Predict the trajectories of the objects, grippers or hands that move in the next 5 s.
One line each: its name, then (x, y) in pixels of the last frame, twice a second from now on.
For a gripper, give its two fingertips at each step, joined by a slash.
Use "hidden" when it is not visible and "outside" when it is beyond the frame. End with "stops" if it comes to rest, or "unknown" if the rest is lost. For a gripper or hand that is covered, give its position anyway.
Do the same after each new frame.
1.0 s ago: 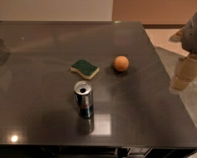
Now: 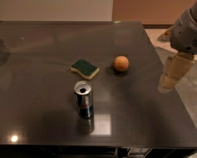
blue and silver Red Bull can: (84, 99) (84, 99) (84, 99) (84, 99) (84, 99) (84, 99) (84, 99) (84, 99) (84, 99) (83, 98) (82, 95)
robot gripper: (158, 39)/(163, 90) (144, 43)/(150, 94) (132, 47)/(139, 98) (122, 53)/(129, 104) (112, 59)/(119, 110) (105, 64)/(111, 114) (101, 67)/(106, 116) (95, 69)/(100, 117) (92, 69)/(96, 116) (88, 75)/(91, 108) (86, 82)/(87, 97)

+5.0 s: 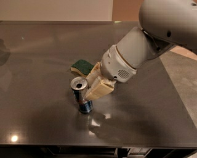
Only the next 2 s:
blue and silver Red Bull can: (82, 95) (66, 99) (18, 136) hidden hidden
robot gripper: (86, 82)/(87, 97) (84, 86)/(86, 92) (84, 88)/(85, 90) stops

